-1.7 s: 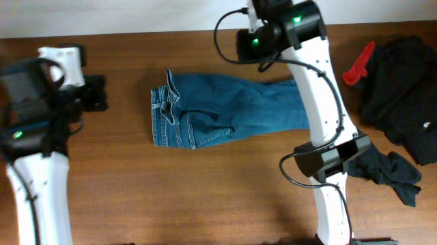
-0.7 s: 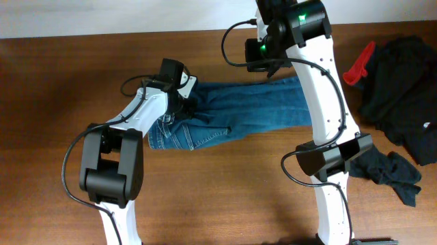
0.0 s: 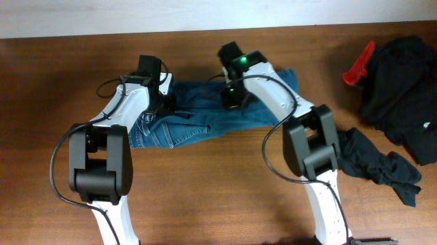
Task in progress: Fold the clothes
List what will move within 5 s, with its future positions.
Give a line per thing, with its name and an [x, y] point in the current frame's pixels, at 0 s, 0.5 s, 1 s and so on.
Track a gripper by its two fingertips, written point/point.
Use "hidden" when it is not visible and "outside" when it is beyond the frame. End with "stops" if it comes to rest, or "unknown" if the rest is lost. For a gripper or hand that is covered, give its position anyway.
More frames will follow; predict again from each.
blue jeans: [212, 112] [209, 112] [208, 112] [208, 112] [215, 110] [223, 108] [232, 101] [215, 103] [207, 105] [216, 100] [225, 96]
robot's left gripper: [167, 111]/[167, 111] [164, 112]/[164, 112] [199, 101]/[201, 101] [201, 104]/[203, 105] [201, 105]/[203, 106] [197, 106]/[199, 107] [161, 58]/[168, 60] [157, 58]/[164, 61] [144, 55]/[153, 58] [146, 76]/[146, 76] [176, 102]/[176, 102]
robot's right gripper: [233, 107]/[233, 107] [292, 106]/[292, 106] [287, 105]/[287, 105] [290, 80]/[312, 91] [276, 94]/[295, 101] [283, 106]/[283, 106] [312, 48]/[312, 48] [207, 98]/[207, 98] [199, 114]/[199, 114] [256, 67]/[256, 67] [298, 56]/[298, 56]

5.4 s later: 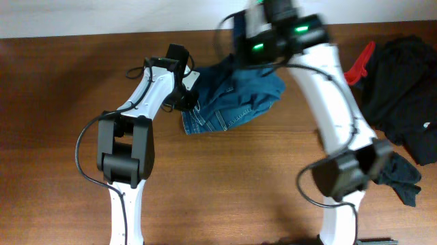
blue jeans: [231, 94] [222, 98] [219, 99] [216, 97] [213, 95] [212, 94] [212, 97] stops
robot's left gripper: [189, 108]/[189, 108] [181, 114]/[182, 114] [148, 71]/[156, 72] [141, 67]/[151, 67] [153, 45]/[165, 45] [206, 61]/[206, 61] [195, 78]/[195, 78] [161, 78]/[189, 75] [135, 82]/[167, 75] [165, 130]/[187, 120] [190, 116]/[207, 106]
robot's right gripper: [235, 56]/[236, 56] [205, 90]/[206, 90] [203, 85]/[203, 85] [178, 102]/[184, 101] [203, 67]/[216, 66] [228, 85]/[228, 85] [242, 110]/[242, 110] [241, 79]/[259, 76] [242, 85]/[261, 82] stops

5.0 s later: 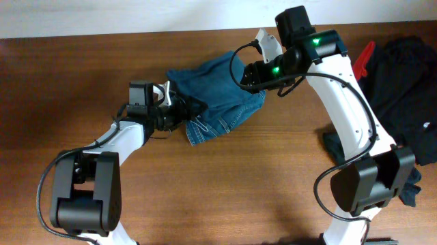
blue jeans: [214, 97] [214, 97] [214, 97] [216, 96] [215, 90] [176, 77] [99, 109] [68, 124] [68, 128] [66, 129] [64, 129]
robot's left gripper: [190, 116]/[207, 106] [176, 114]/[189, 100] [177, 116]/[194, 103] [188, 119]/[205, 104] [204, 104]/[205, 103] [162, 80]/[163, 78] [82, 113]/[82, 109] [54, 149]/[55, 145] [58, 155]/[59, 129] [98, 101]/[122, 96] [161, 94]/[194, 109]
robot's right gripper: [242, 86]/[261, 83] [242, 87]/[261, 83] [242, 88]/[262, 84] [243, 89]/[262, 85] [243, 90]/[262, 86] [244, 91]/[262, 87] [244, 91]/[262, 87] [244, 92]/[262, 88] [245, 82]/[265, 76] [275, 49]/[301, 48] [309, 56]/[337, 63]

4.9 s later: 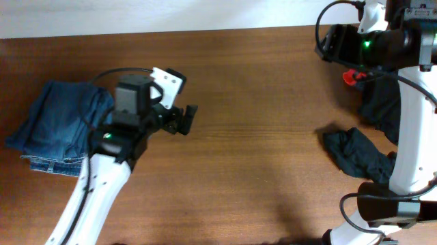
robot's left gripper: [162, 91]/[195, 107] [158, 96]/[190, 111] [158, 96]/[190, 111] [158, 96]/[190, 111] [158, 96]/[190, 110] [158, 95]/[190, 110] [158, 95]/[190, 110] [158, 95]/[190, 110] [128, 125]/[164, 138] [107, 157]/[146, 160] [110, 158]/[148, 161]
robot's right gripper: [316, 48]/[342, 57] [269, 77]/[308, 63] [308, 106]/[356, 84] [384, 151]/outside [332, 160]/[376, 155] [311, 176]/[348, 171] [303, 186]/[337, 181] stops

